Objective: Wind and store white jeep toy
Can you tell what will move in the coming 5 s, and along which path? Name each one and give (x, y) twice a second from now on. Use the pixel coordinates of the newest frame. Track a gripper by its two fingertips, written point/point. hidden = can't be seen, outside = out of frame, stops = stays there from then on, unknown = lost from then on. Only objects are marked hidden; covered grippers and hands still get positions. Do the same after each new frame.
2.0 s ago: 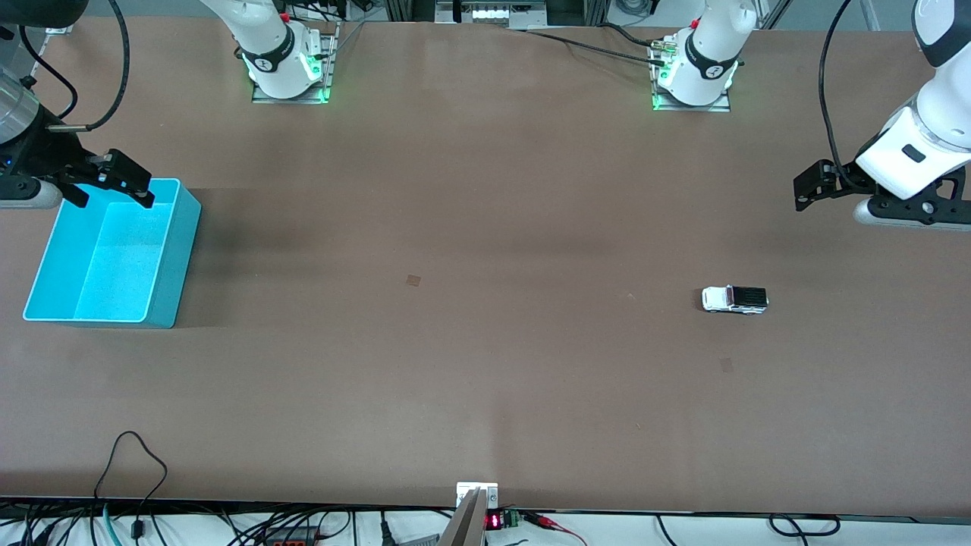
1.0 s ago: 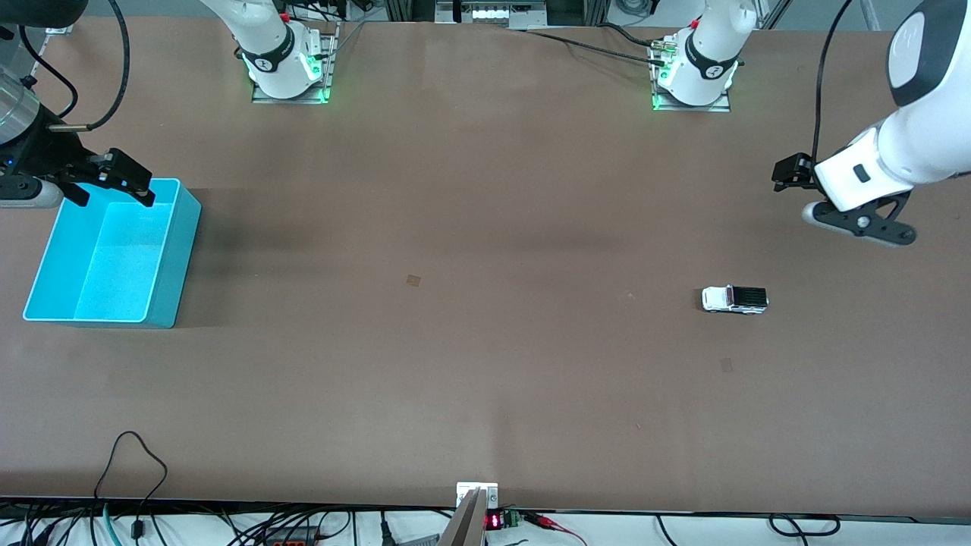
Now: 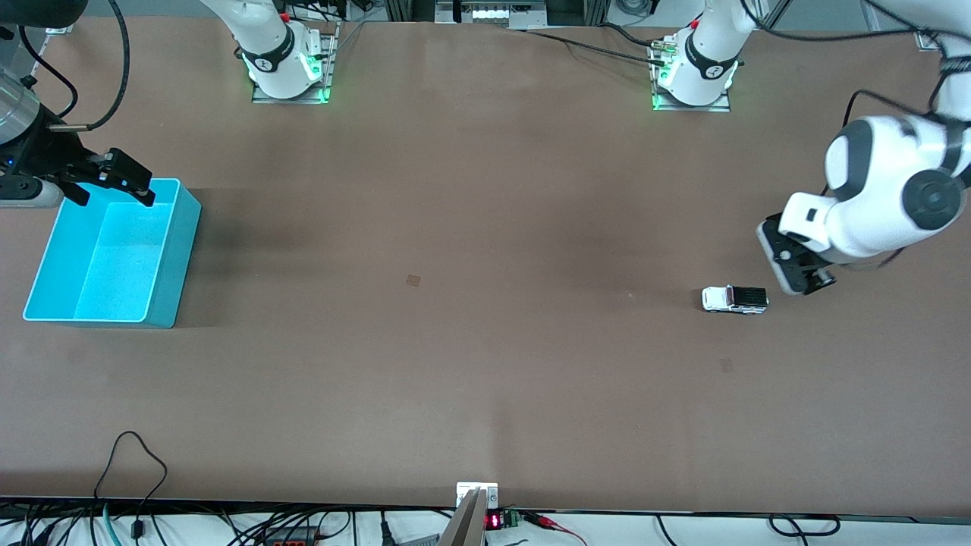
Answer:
white jeep toy: (734, 300) (734, 300) (734, 300) (735, 300) (736, 300) (746, 298) (786, 296) (813, 294) (824, 294) (824, 294) (809, 292)
robot's left gripper: (767, 238)/(787, 279) (744, 267)/(754, 306) (733, 274)/(740, 313) (733, 282)/(738, 313) (735, 287)/(739, 308) (741, 286)/(745, 307) (787, 284)/(790, 304) (815, 284)/(818, 304) (824, 284)/(827, 304) (827, 283)/(829, 304) (833, 270)/(838, 308)

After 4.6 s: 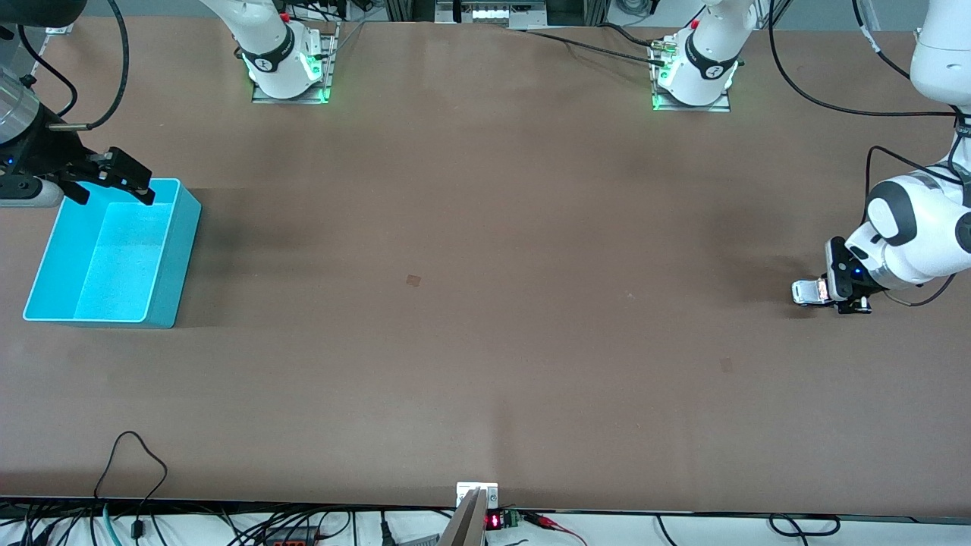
white jeep toy: (824, 294) (805, 292) (786, 290) (712, 285) (613, 279) (507, 273) (403, 267) (336, 261) (268, 256) (234, 253) (234, 253)
robot's left gripper: (825, 279)/(829, 304) (837, 268)/(842, 306) (840, 256)/(848, 299) (839, 239)/(857, 283) (806, 222)/(840, 259) (796, 218)/(848, 241) (817, 234)/(880, 239) (809, 220)/(869, 224) (803, 215)/(863, 220) stops
robot's right gripper: (89, 199)/(149, 200) (89, 199)/(149, 199) (89, 199)/(149, 199) (89, 199)/(149, 199) (90, 199)/(149, 199) (90, 199)/(149, 199) (89, 198)/(149, 199) (103, 202)/(162, 194) (139, 220)/(178, 185) (192, 246)/(210, 206) (208, 265)/(221, 227)

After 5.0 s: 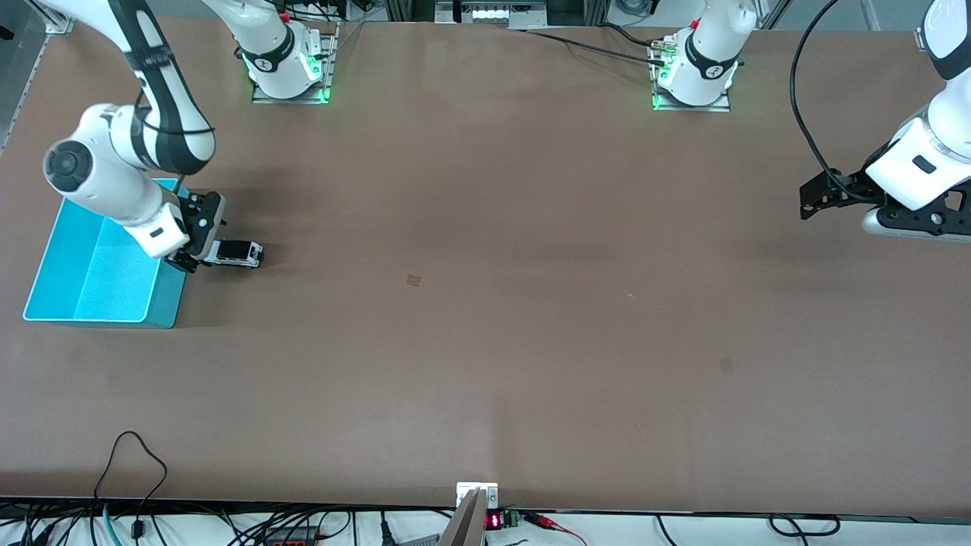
white jeep toy: (234, 253) (234, 253) (233, 254) (227, 256) (195, 262) (164, 268) (139, 256) (126, 239) (138, 235) (146, 235) (147, 236)
robot's right gripper: (206, 263)/(220, 225) (218, 271)/(230, 234) (224, 271)/(238, 236) (231, 265)/(237, 246) (214, 276)/(224, 256) (162, 281)/(182, 264) (111, 264)/(136, 257) (112, 244)/(134, 244) (126, 237)/(147, 239) (131, 236)/(153, 238) (109, 240)/(146, 241)

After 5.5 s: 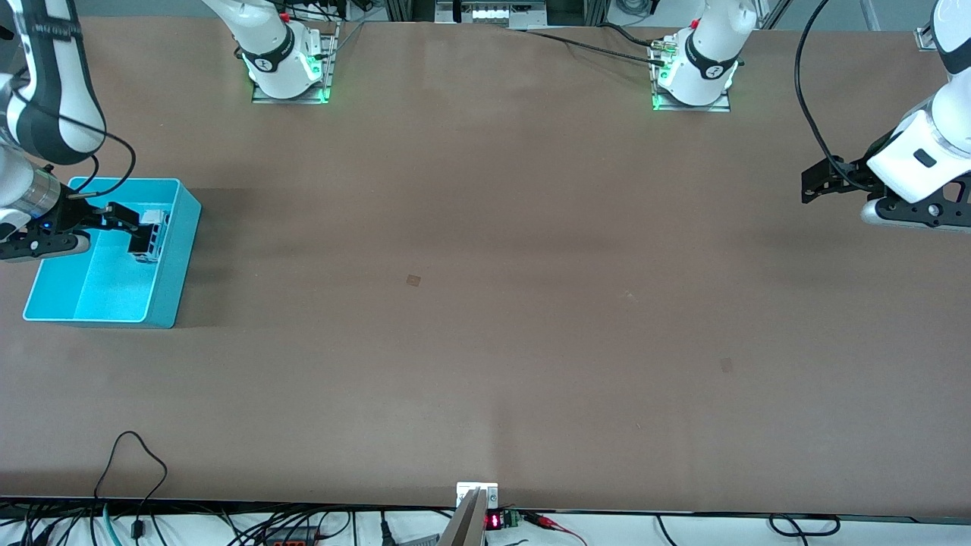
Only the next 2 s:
robot's right gripper: (91, 240)/(138, 233) (101, 245)/(152, 235) (109, 221)/(164, 215) (74, 203)/(133, 200) (87, 188)/(147, 183)

